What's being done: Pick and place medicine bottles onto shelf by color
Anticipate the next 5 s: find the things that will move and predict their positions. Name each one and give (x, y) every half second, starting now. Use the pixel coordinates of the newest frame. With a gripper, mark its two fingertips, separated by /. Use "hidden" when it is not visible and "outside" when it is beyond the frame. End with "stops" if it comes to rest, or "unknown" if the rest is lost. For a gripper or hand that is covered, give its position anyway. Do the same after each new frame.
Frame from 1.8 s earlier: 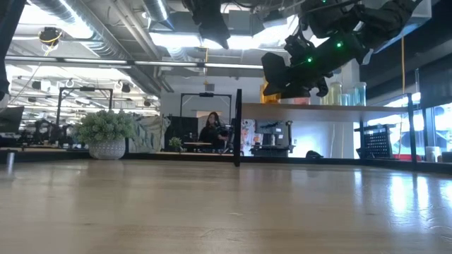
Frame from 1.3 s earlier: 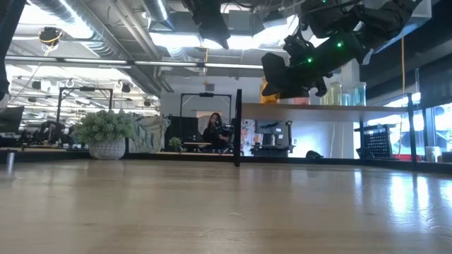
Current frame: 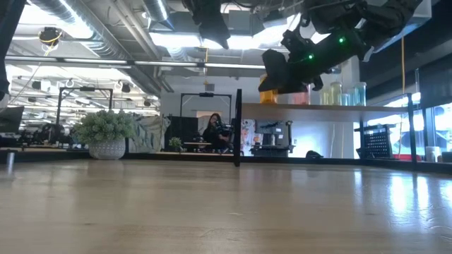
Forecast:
robot's left gripper: (229, 47)/(229, 38) (229, 47)/(229, 38) (229, 47)/(229, 38) (229, 47)/(229, 38) (231, 46)/(231, 37) (233, 45)/(236, 38) (222, 43)/(222, 42) outside outside outside outside
robot's right gripper: (260, 91)/(273, 94) (262, 88)/(277, 90) (263, 78)/(277, 79) (274, 47)/(288, 50) (273, 39)/(281, 48) (285, 34)/(287, 36) (310, 18)/(311, 18) outside outside outside outside

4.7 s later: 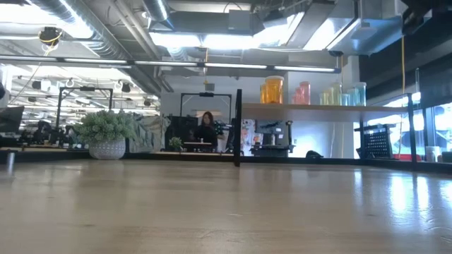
robot's left gripper: outside outside outside (101, 6)/(101, 6) (118, 34)/(118, 34) (124, 60)/(124, 60) (121, 64)/(121, 64) stops
robot's right gripper: outside (375, 0)/(375, 0) (365, 6)/(365, 6) (355, 43)/(355, 43) stops

